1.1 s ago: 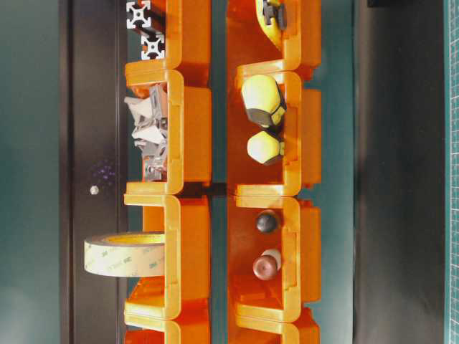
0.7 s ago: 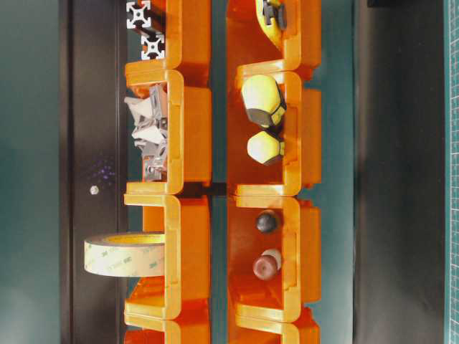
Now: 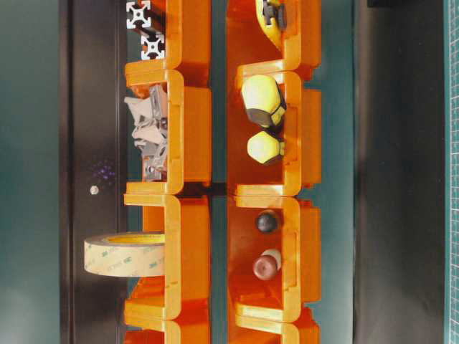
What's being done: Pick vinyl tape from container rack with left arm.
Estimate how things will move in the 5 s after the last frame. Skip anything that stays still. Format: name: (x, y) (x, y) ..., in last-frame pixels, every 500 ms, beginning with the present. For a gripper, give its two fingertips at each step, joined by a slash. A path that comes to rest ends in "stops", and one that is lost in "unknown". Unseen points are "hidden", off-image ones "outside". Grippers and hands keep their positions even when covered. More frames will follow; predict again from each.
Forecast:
black robot gripper: outside outside outside outside outside (230, 256)/(275, 282) outside outside (340, 247)/(380, 295) outside outside

